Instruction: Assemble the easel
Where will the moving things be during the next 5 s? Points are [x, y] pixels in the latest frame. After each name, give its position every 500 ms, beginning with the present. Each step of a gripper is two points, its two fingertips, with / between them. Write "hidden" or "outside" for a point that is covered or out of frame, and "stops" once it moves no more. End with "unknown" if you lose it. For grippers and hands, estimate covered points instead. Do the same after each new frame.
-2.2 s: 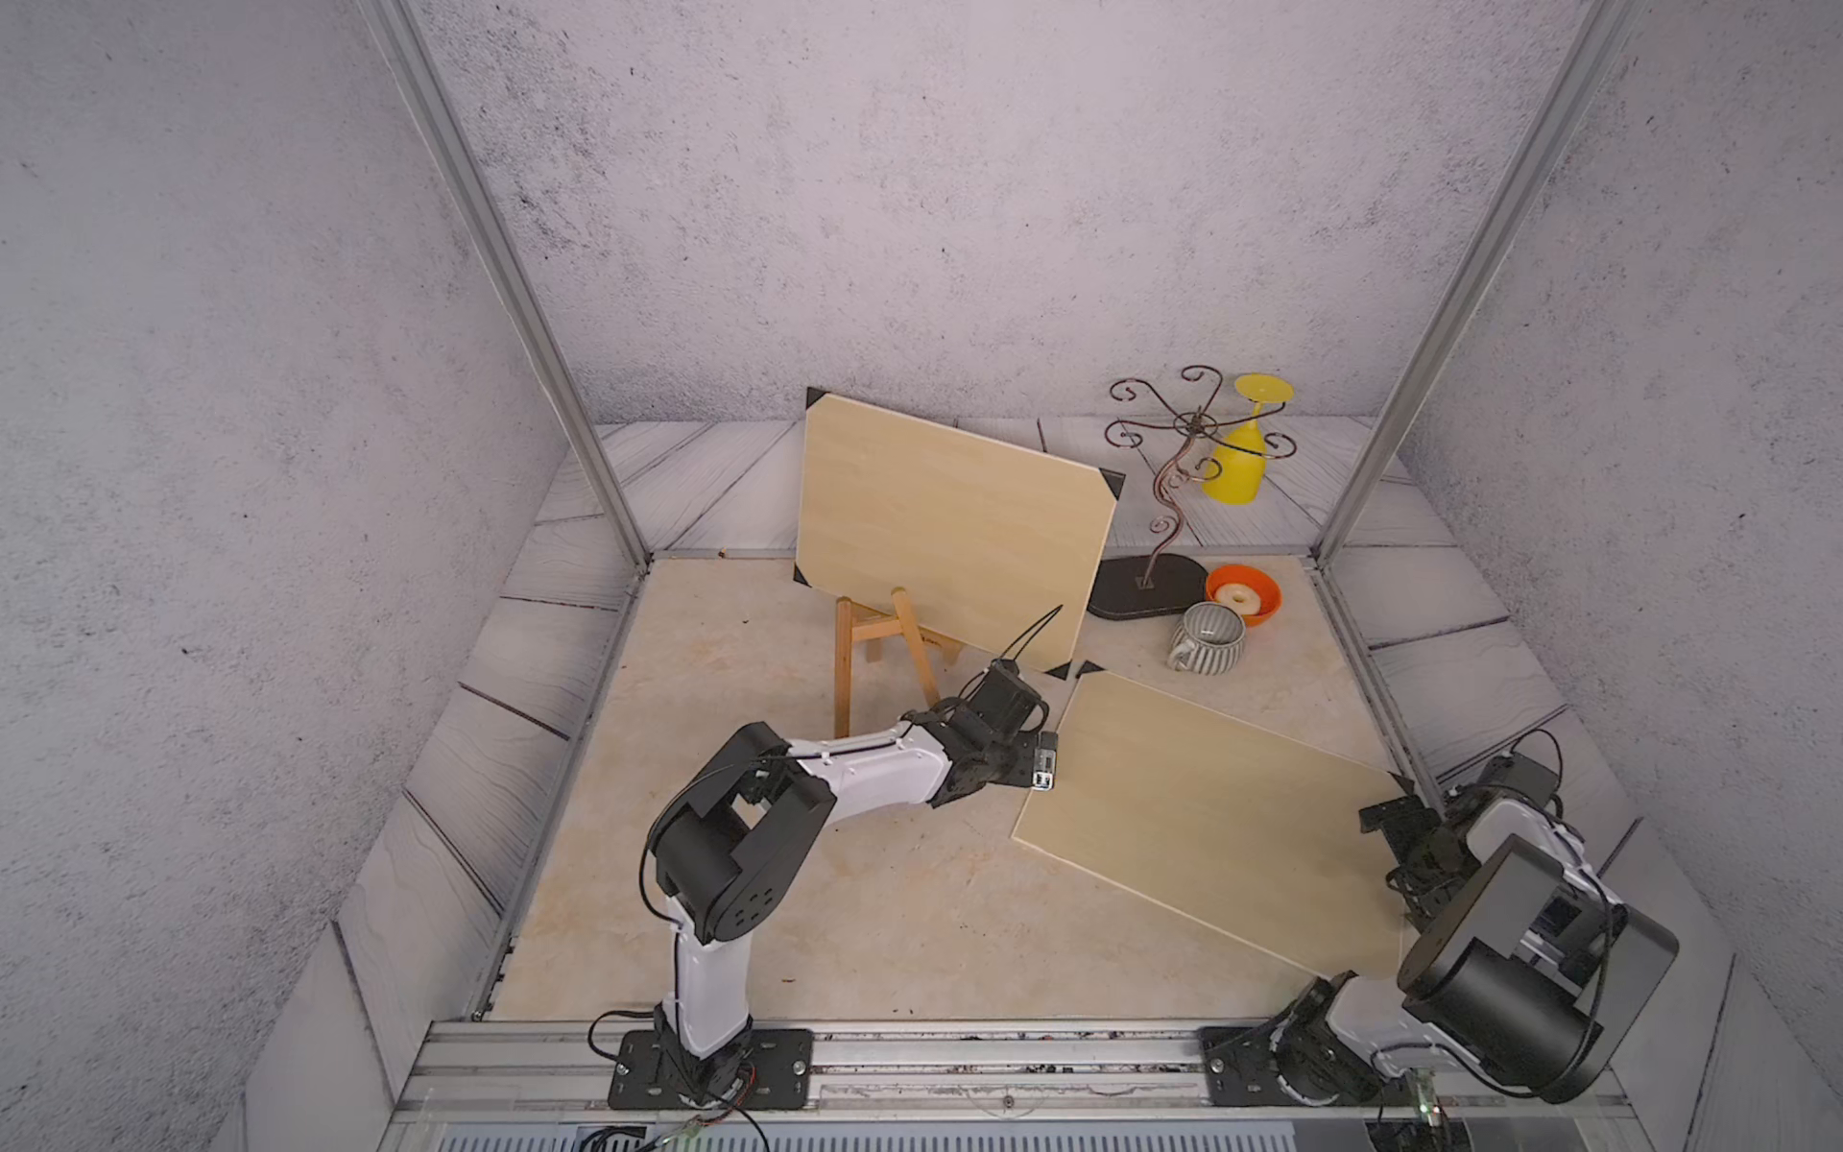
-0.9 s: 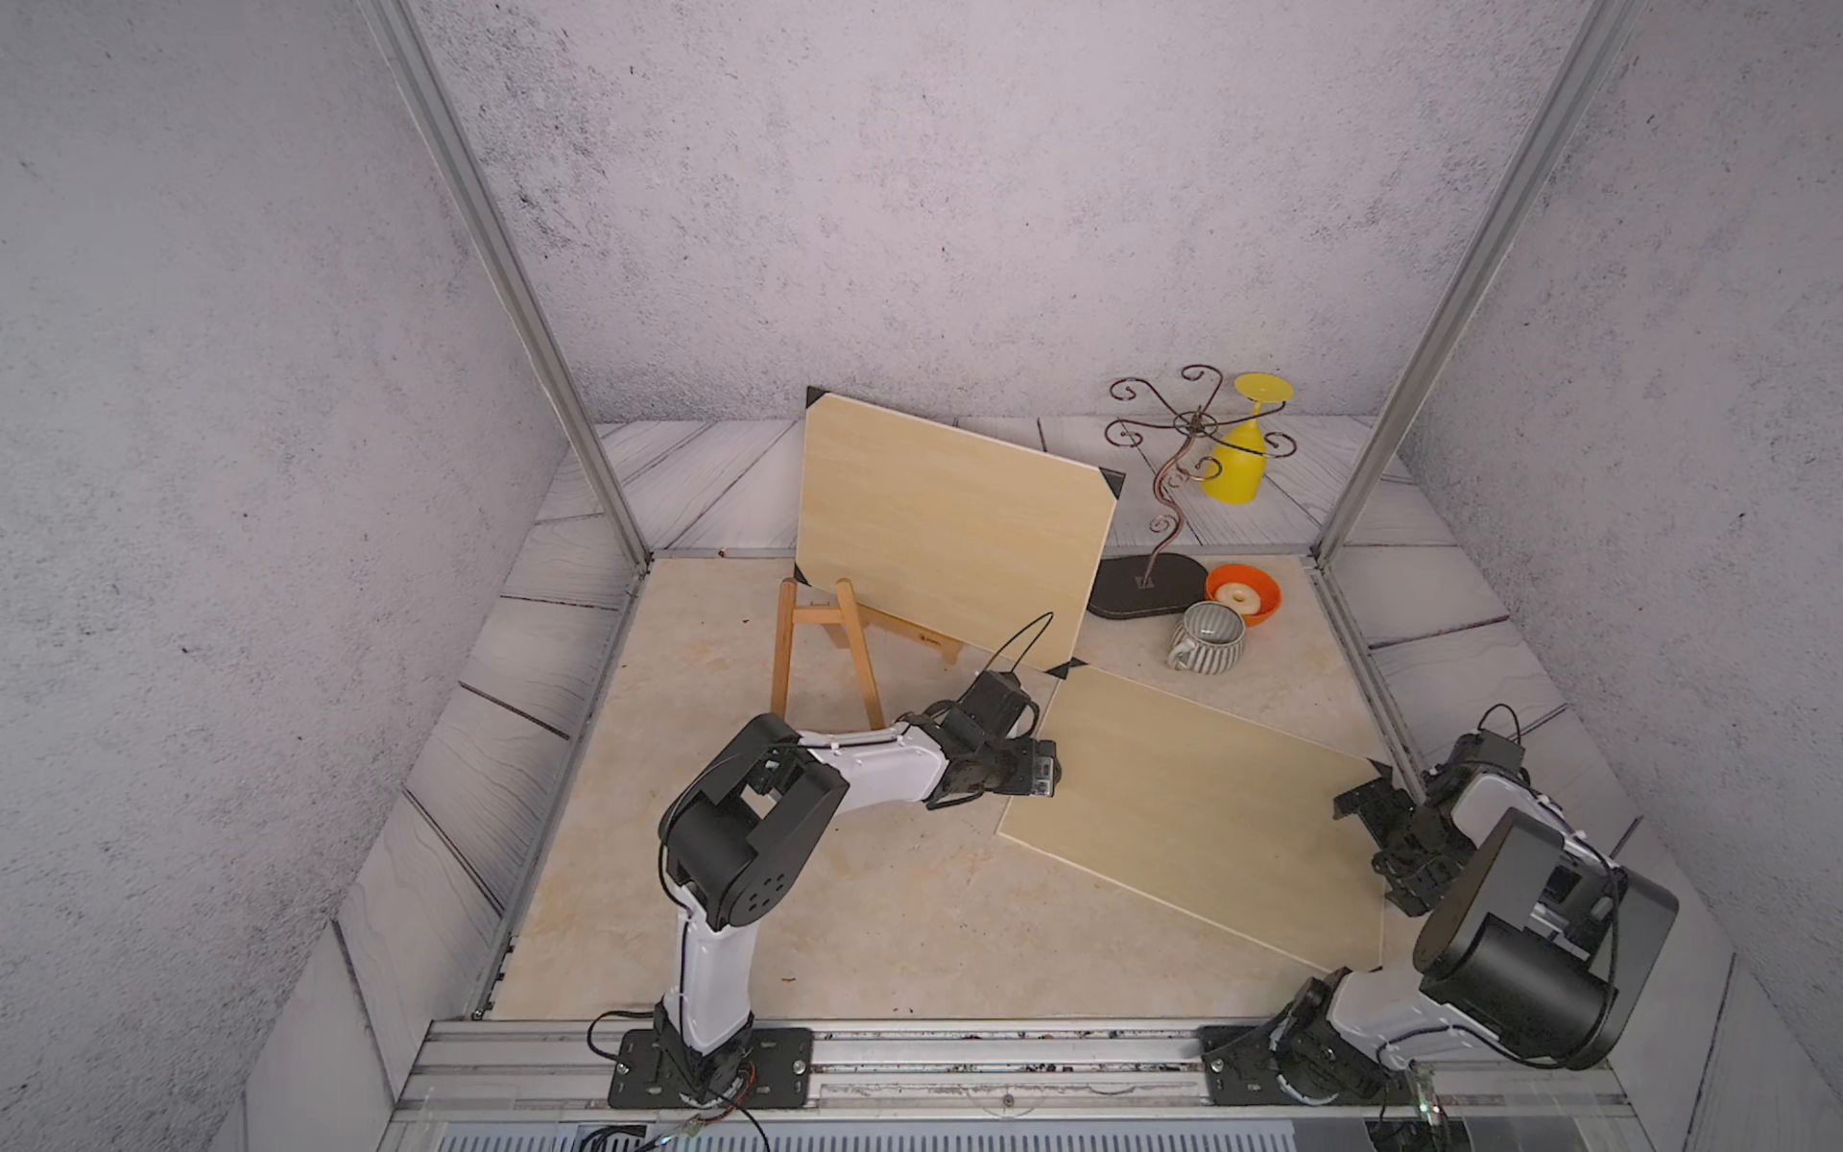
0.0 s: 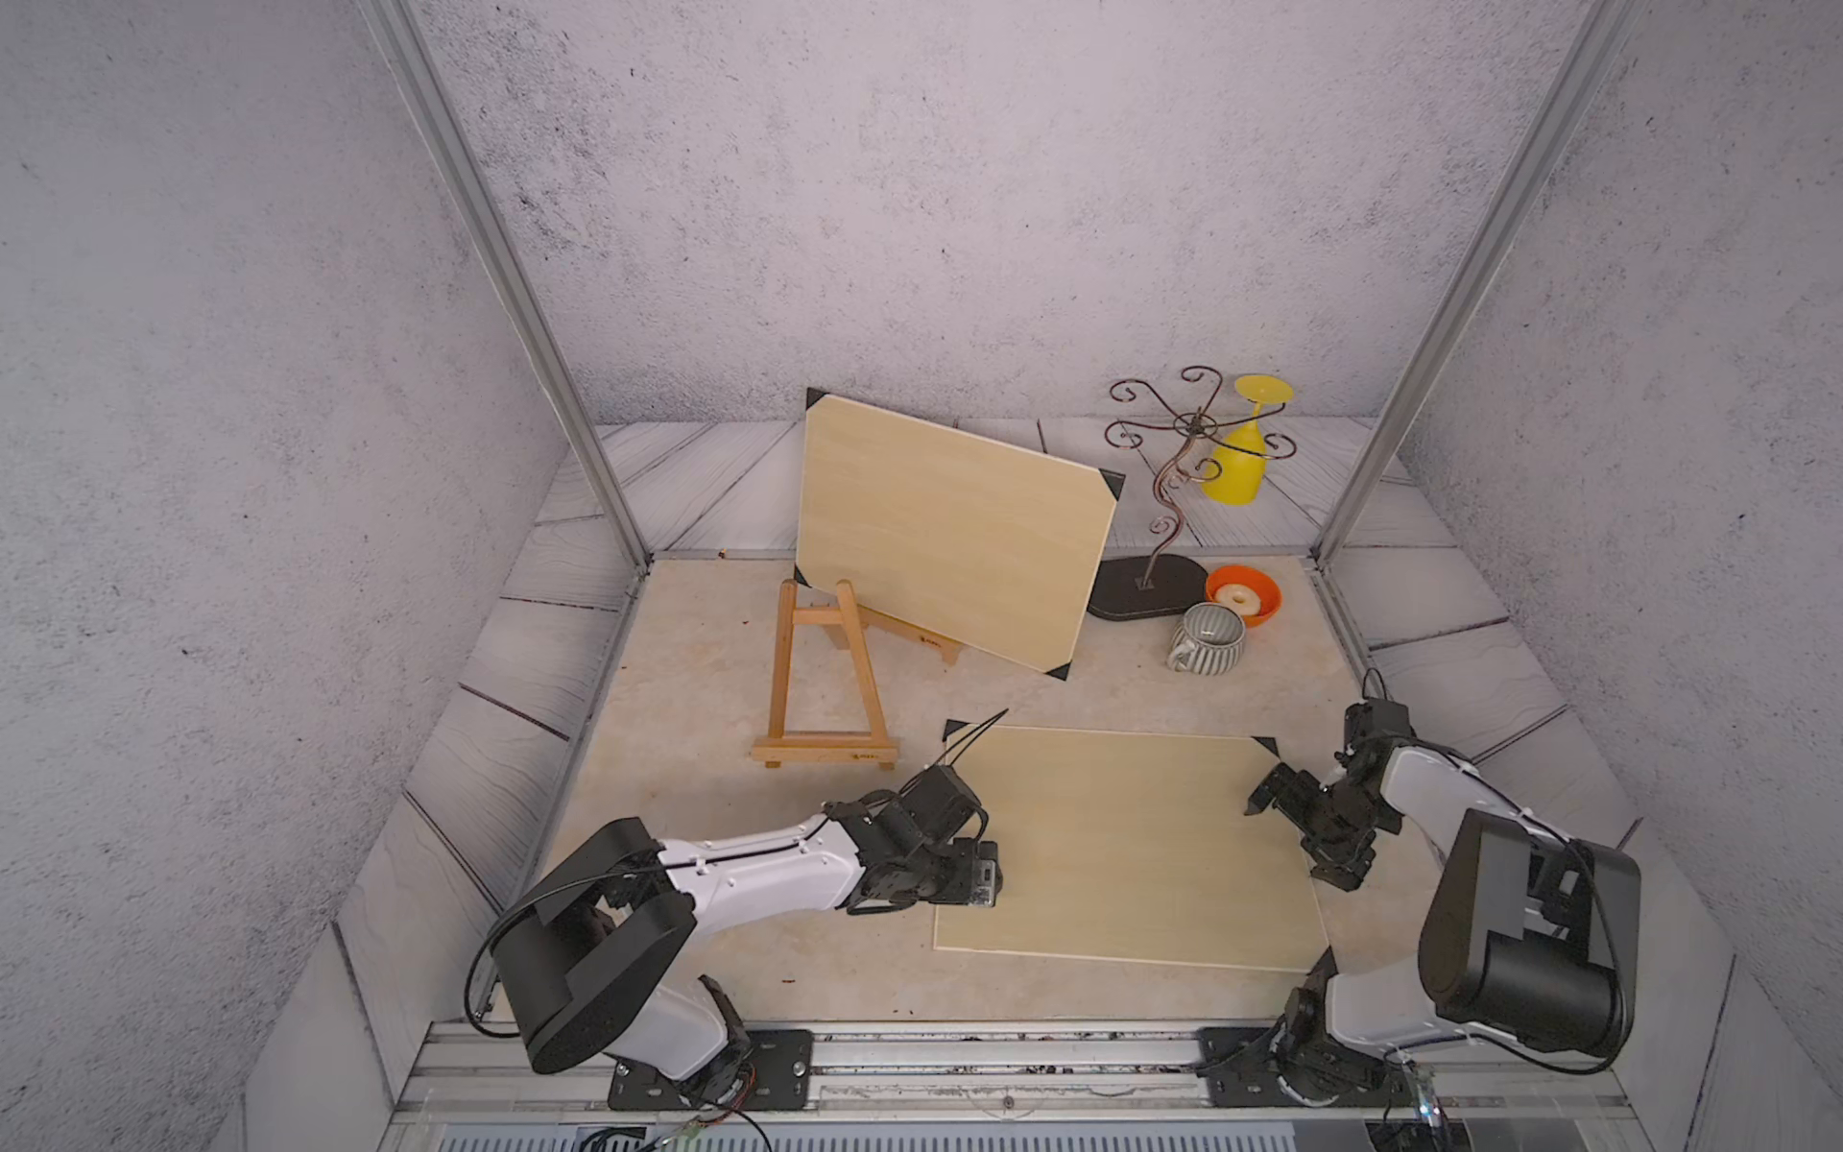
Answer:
plywood board with black corners: [1126, 847] [1129, 847] [1132, 850] [1129, 850] [1129, 850] [1129, 850] [1113, 850] [1093, 852] [1080, 851] [1060, 850] [1050, 850]
robot's left gripper: [937, 880]/[1000, 881] [939, 872]/[1008, 863] [947, 882]/[1004, 870] [977, 847]/[1031, 837] [919, 888]/[980, 875] [942, 882]/[998, 865] [987, 850]/[1035, 836] [885, 881]/[941, 866] [889, 883]/[944, 870] [859, 876]/[913, 861] [866, 869]/[917, 856]
robot's right gripper: [1250, 813]/[1310, 871] [1253, 823]/[1311, 885] [1255, 821]/[1313, 881] [1253, 819]/[1311, 880] [1250, 821]/[1309, 881] [1248, 821]/[1308, 880] [1236, 817]/[1293, 878] [1211, 827]/[1271, 883] [1205, 834]/[1270, 887] [1161, 855]/[1232, 891] [1163, 850]/[1235, 885]

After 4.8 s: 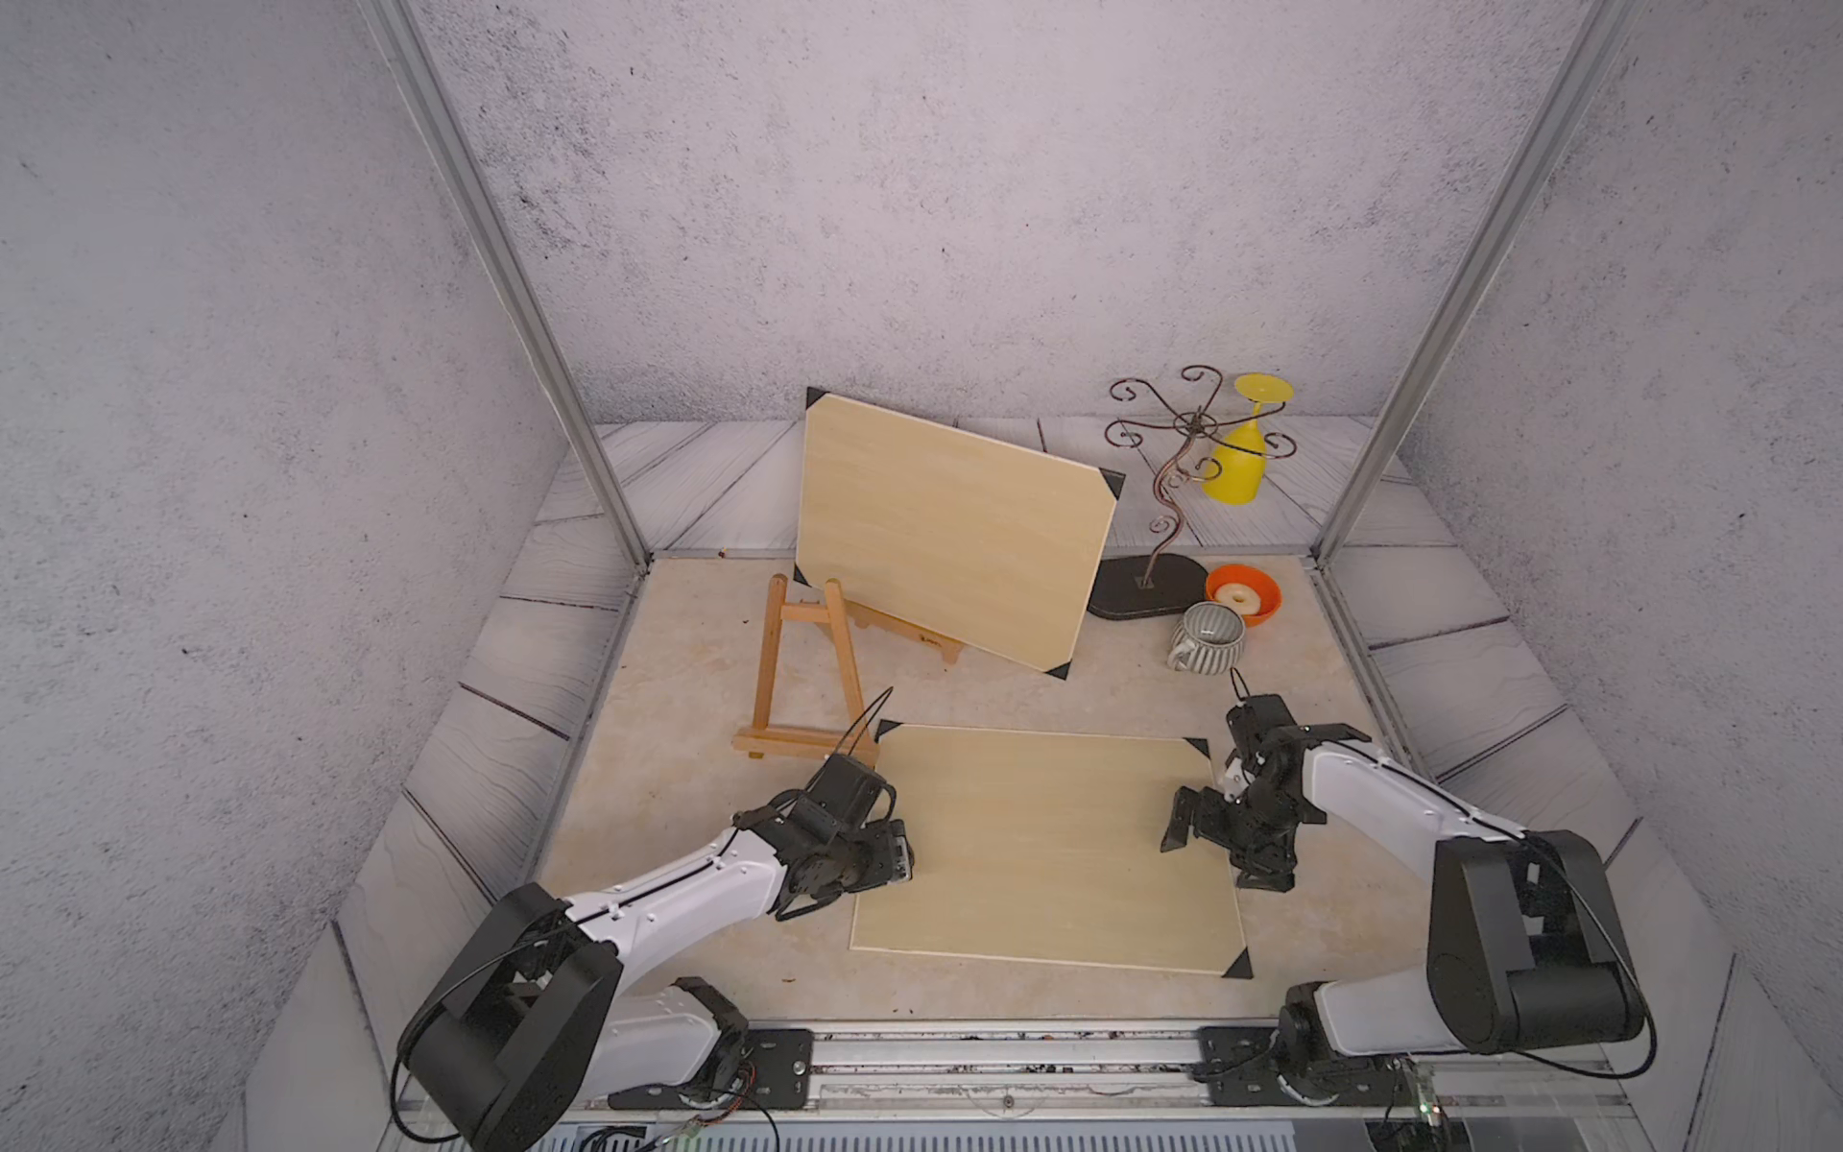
plywood board with black corners: [1048, 850] [1054, 850] [1071, 850] [1076, 847] [1079, 844] [1068, 834] [1054, 819] [1042, 799] [1042, 793] [1038, 781] [1032, 768]
robot's left gripper: [860, 874]/[912, 859] [867, 867]/[916, 855] [883, 860]/[930, 849] [884, 858]/[931, 848] [894, 847]/[939, 837] [889, 834]/[934, 825] [870, 826]/[917, 820] [860, 824]/[906, 817] [858, 824]/[904, 816] [875, 812]/[920, 802] [876, 808]/[921, 798]
robot's right gripper: [1165, 848]/[1237, 884] [1162, 854]/[1233, 889] [1153, 844]/[1219, 882] [1196, 841]/[1266, 887] [1189, 846]/[1258, 889] [1185, 835]/[1250, 879] [1172, 815]/[1231, 858] [1171, 777]/[1219, 821] [1174, 767]/[1218, 813] [1177, 729]/[1202, 775] [1168, 718]/[1190, 766]

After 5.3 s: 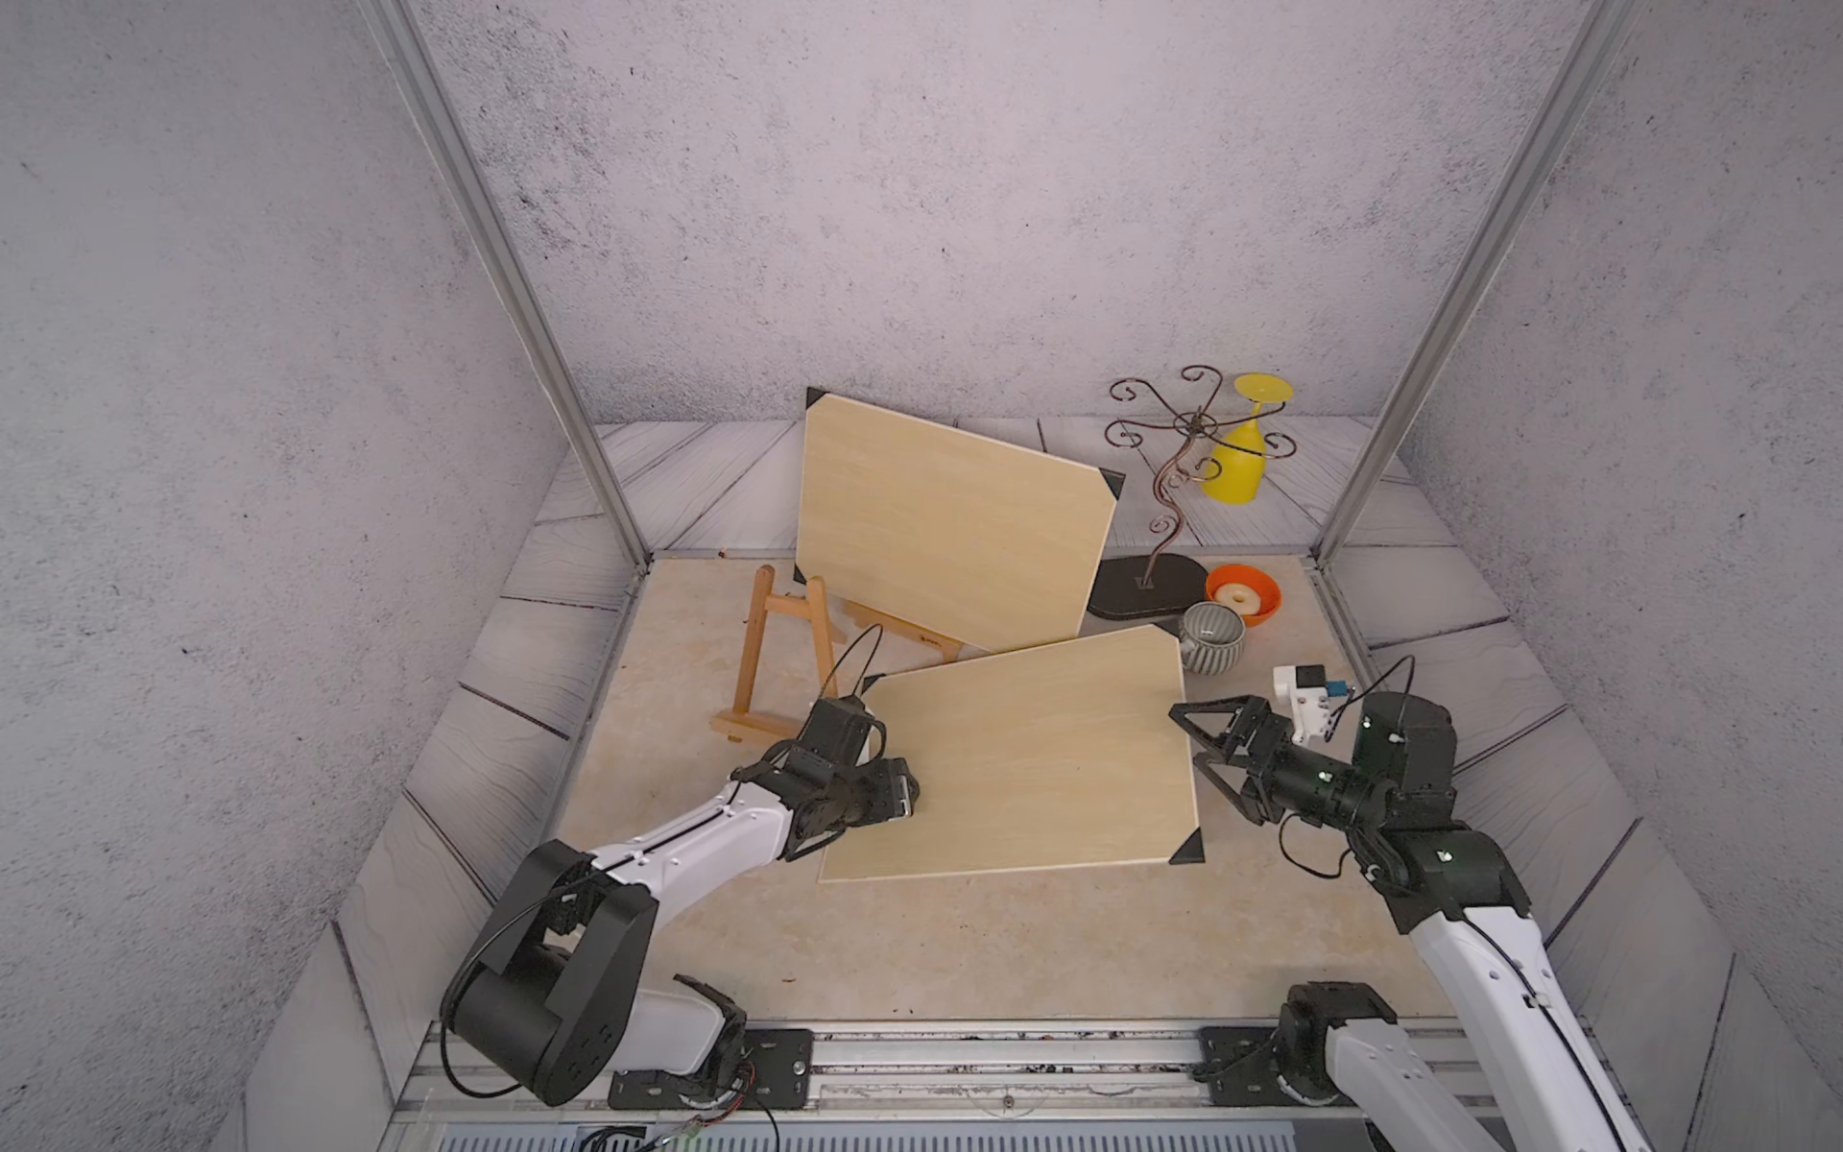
plywood board with black corners: [1028, 760] [1014, 763] [982, 818] [982, 818] [982, 818] [982, 818] [997, 814] [1022, 809] [1027, 809] [1021, 805] [1010, 799]
robot's left gripper: [877, 805]/[921, 796] [885, 807]/[929, 799] [905, 845]/[953, 853] [865, 829]/[924, 832] [801, 847]/[868, 832] [787, 846]/[848, 822] [795, 833]/[848, 810] [841, 829]/[888, 808] [841, 829]/[889, 808] [840, 826]/[888, 806] [829, 818]/[876, 800]
robot's right gripper: [1168, 711]/[1188, 758] [1162, 720]/[1178, 768] [1142, 742]/[1152, 792] [1143, 802]/[1193, 854] [1137, 861]/[1195, 909] [1114, 846]/[1161, 894] [1110, 841]/[1148, 891] [1117, 804]/[1153, 843] [1161, 846]/[1227, 892] [1137, 850]/[1195, 897] [1134, 834]/[1179, 881]

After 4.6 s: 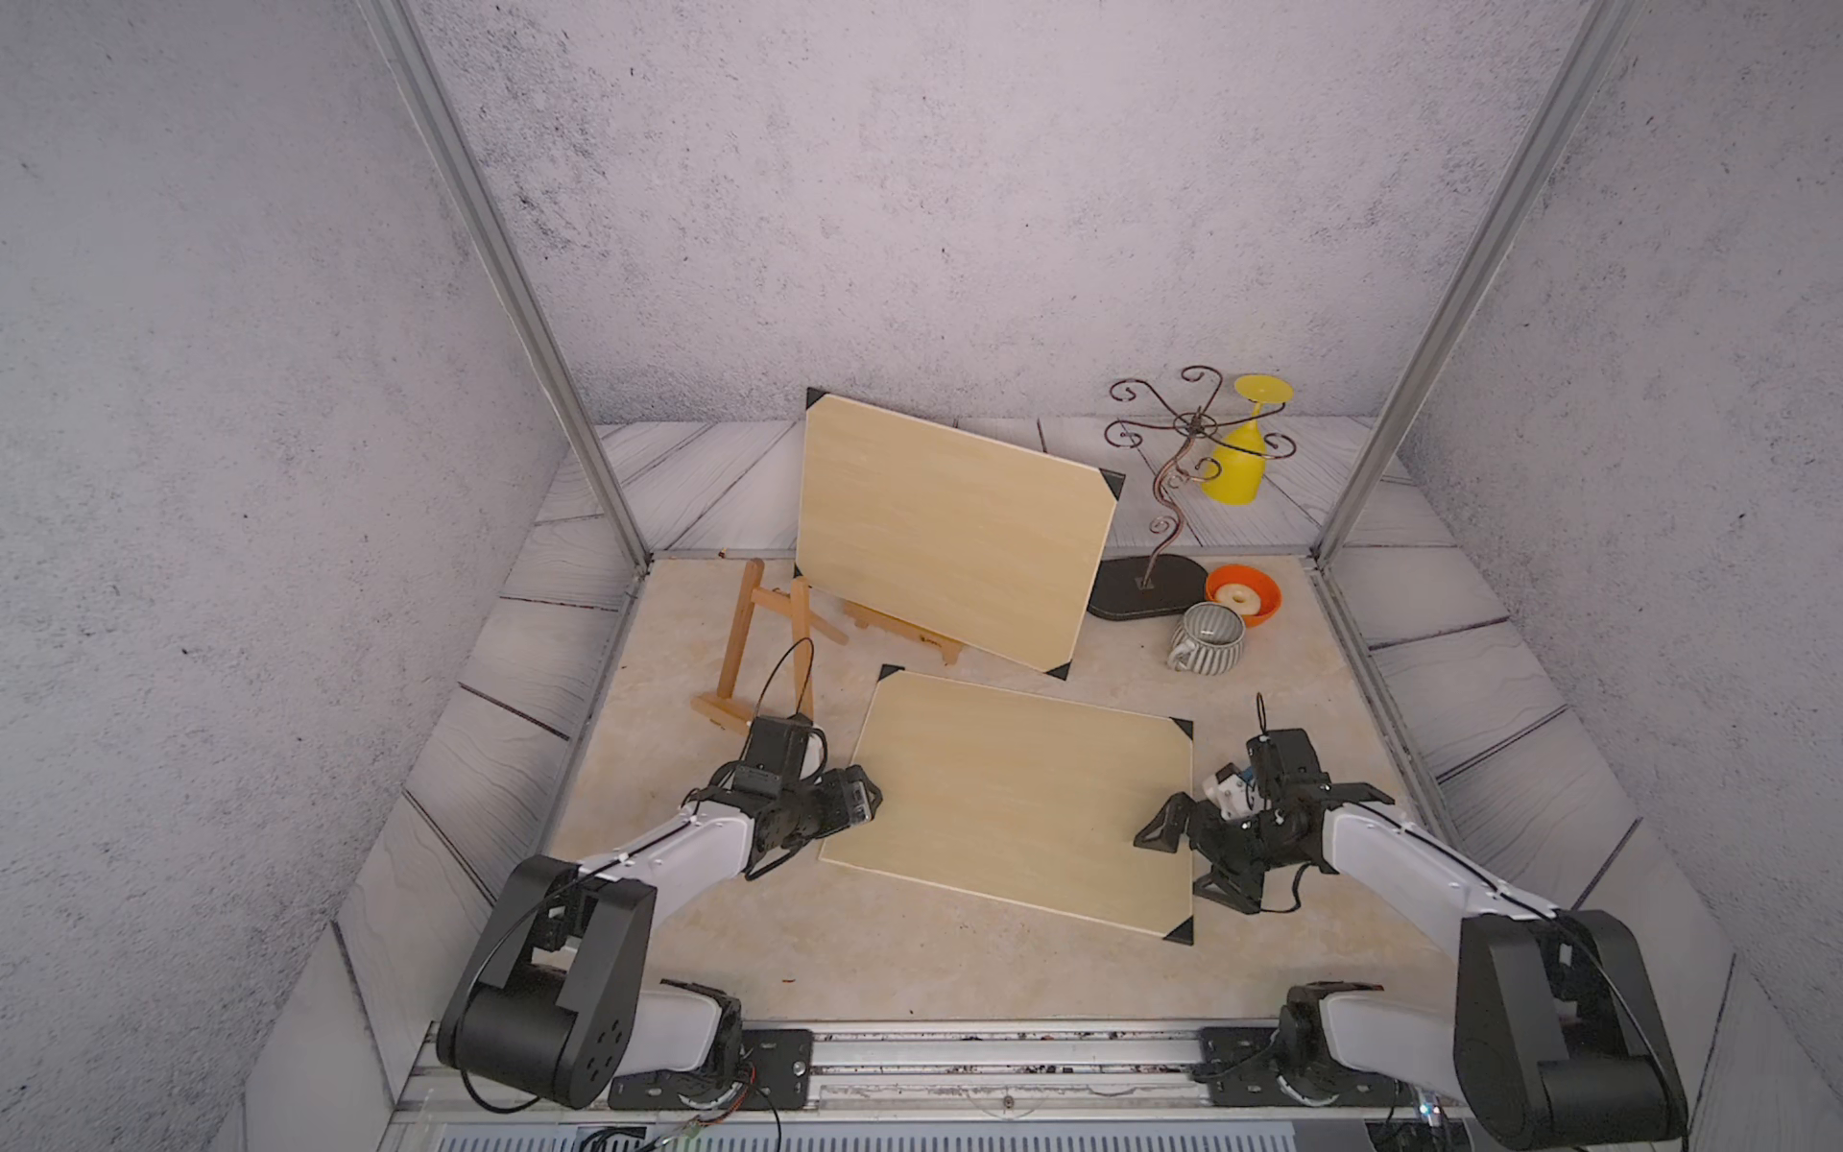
plywood board with black corners: [1019, 804] [1007, 793] [996, 771] [996, 755] [1029, 752] [1047, 758] [1068, 768] [1090, 768] [1119, 768] [1100, 773] [1073, 771]
robot's left gripper: [836, 821]/[884, 802] [825, 818]/[873, 800] [811, 816]/[861, 800] [808, 814]/[857, 798] [837, 821]/[883, 806] [856, 832]/[899, 816] [863, 841]/[904, 825] [864, 855]/[905, 838] [837, 871]/[883, 852] [838, 785]/[883, 775] [895, 646]/[938, 663]
robot's right gripper: [1134, 843]/[1187, 890] [1135, 822]/[1177, 868] [1128, 797]/[1163, 836] [1119, 770]/[1141, 807] [1108, 807]/[1137, 840] [1155, 815]/[1176, 834] [1181, 836]/[1190, 848] [1199, 837]/[1205, 847] [1224, 837]/[1228, 842] [1232, 832]/[1238, 836] [1211, 784]/[1216, 785]

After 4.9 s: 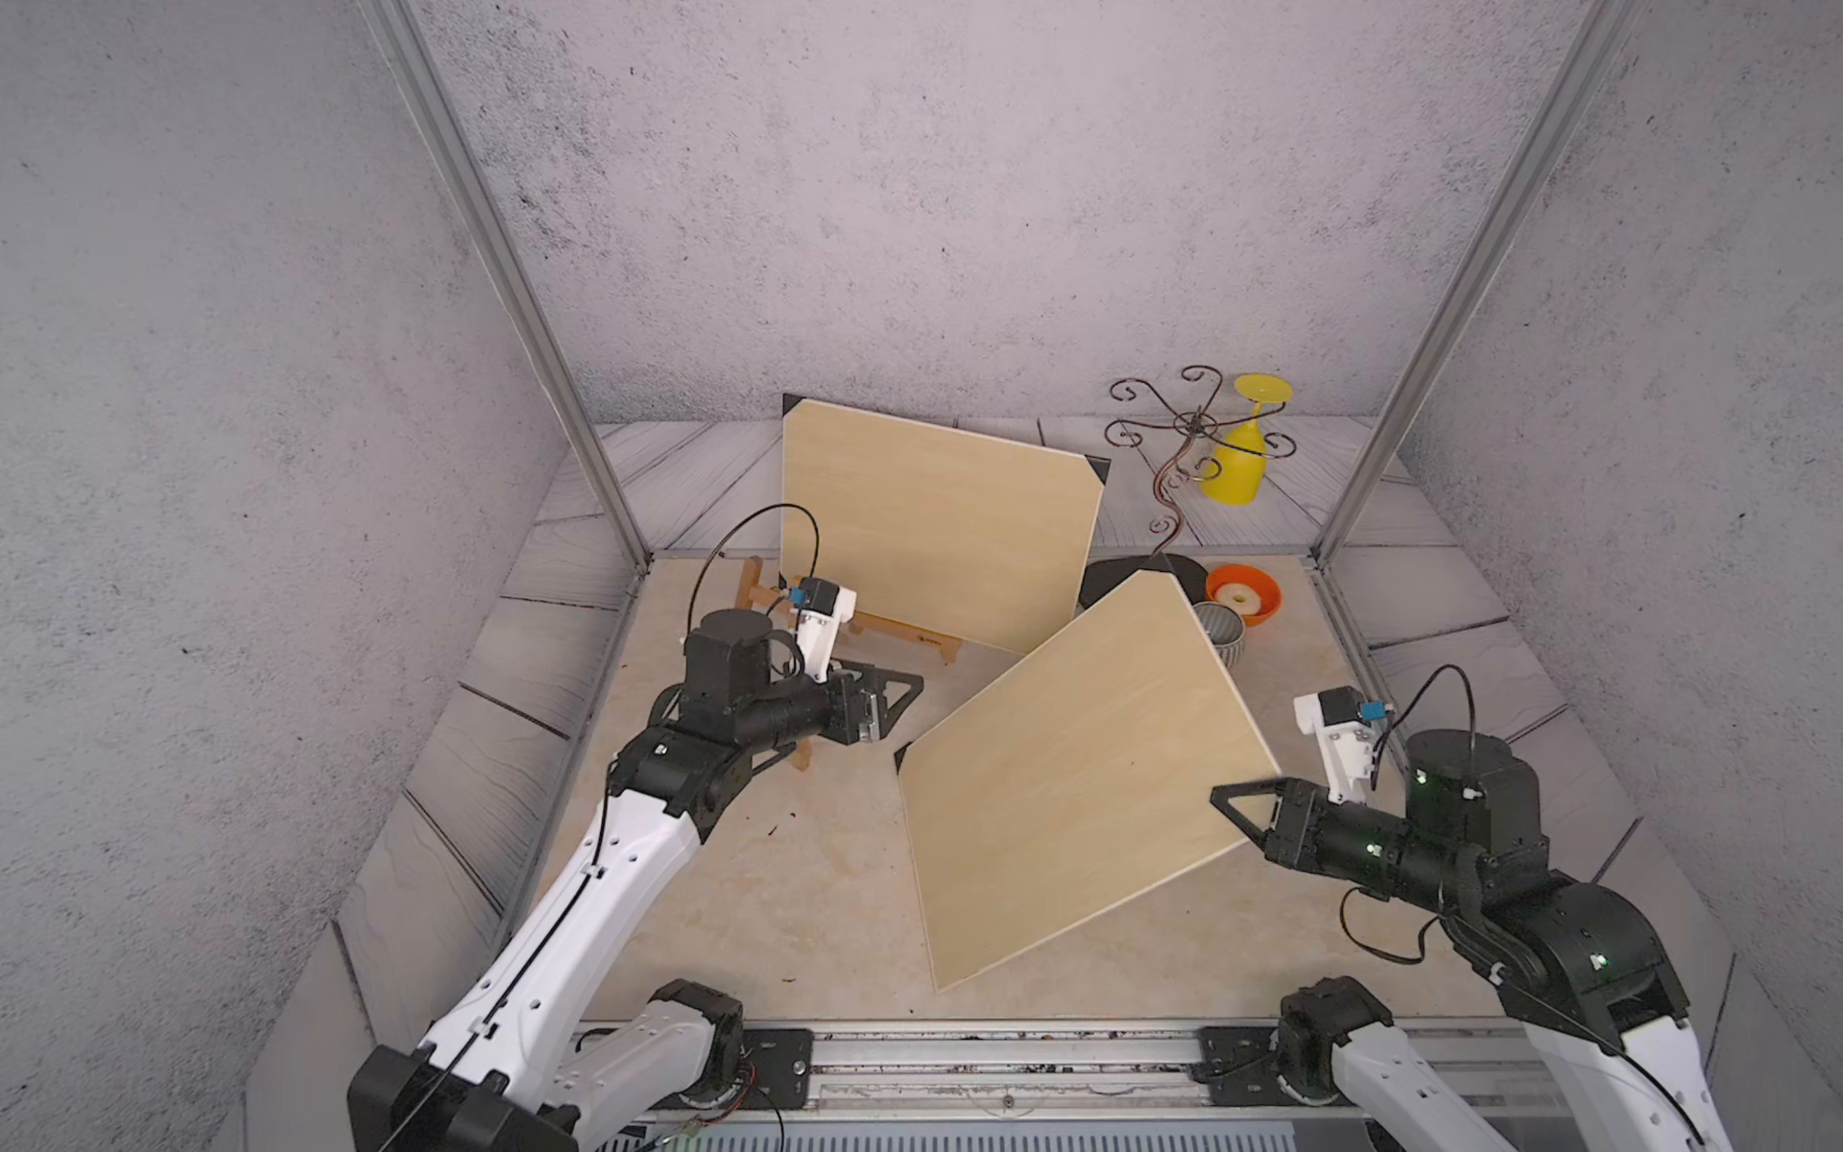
plywood board with black corners: [1077, 778] [1063, 755] [1054, 720] [1053, 689] [1065, 629] [1090, 563] [1104, 537] [1141, 530] [1191, 537] [1186, 533] [1143, 521]
small wooden easel: [766, 651] [766, 651] [766, 651] [766, 651] [766, 651] [766, 651] [785, 653] [835, 661] [884, 672] stops
robot's left gripper: [875, 672]/[920, 683] [915, 648]/[955, 662] [840, 707]/[891, 706] [784, 764]/[842, 749] [746, 688]/[804, 673] [764, 682]/[815, 675] [806, 677]/[845, 672] [869, 691]/[904, 688] [937, 713]/[972, 714] [949, 716]/[985, 720] [811, 683]/[862, 687]
robot's right gripper: [1214, 792]/[1219, 794] [1198, 761]/[1204, 763] [1195, 746]/[1199, 749] [1200, 728]/[1203, 730] [1244, 693]/[1246, 694] [1237, 630]/[1240, 632] [1238, 609]/[1242, 610] [1264, 618]/[1269, 619] [1315, 639]/[1321, 640] [1328, 652]/[1335, 652] [1297, 629]/[1301, 629]

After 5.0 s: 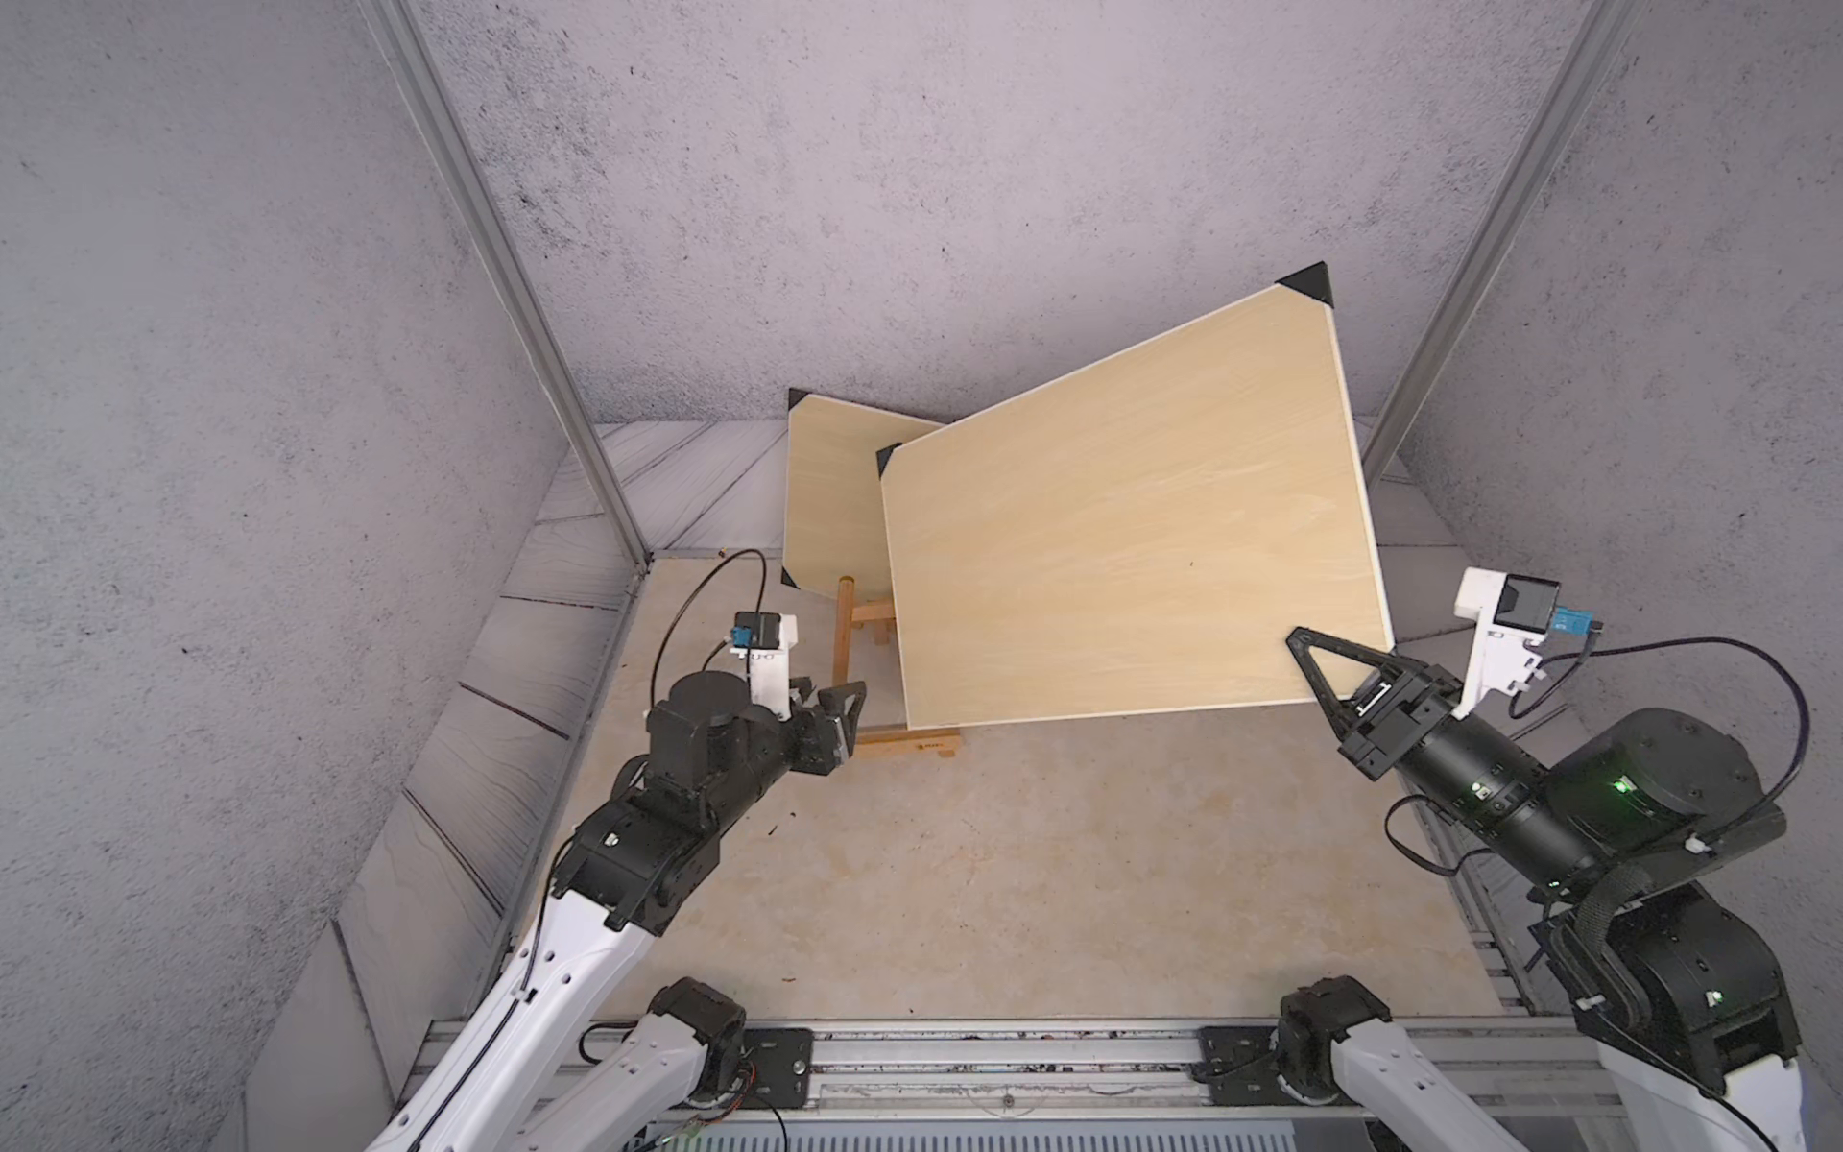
plywood board with black corners: [1143, 521] [1064, 466] [1017, 457] [993, 479] [986, 492] [972, 485] [968, 458] [970, 470] [962, 506] [954, 542] [952, 582]
robot's left gripper: [811, 683]/[862, 687] [729, 622]/[790, 618] [751, 582]/[782, 575] [754, 568]/[770, 565] [758, 578]/[765, 573] [742, 557]/[752, 553] [745, 529]/[753, 528] [756, 540]/[758, 535] [763, 553]/[765, 551] [773, 580]/[775, 581] [786, 631]/[790, 633]
robot's right gripper: [1297, 629]/[1301, 629] [1248, 558]/[1248, 559] [1215, 543]/[1214, 544] [1186, 567]/[1185, 569] [1178, 583]/[1177, 585] [1180, 572]/[1177, 574] [1192, 550]/[1188, 552] [1177, 558]/[1174, 560] [1134, 595]/[1144, 598] [1133, 609]/[1150, 610] [1118, 628]/[1134, 630]

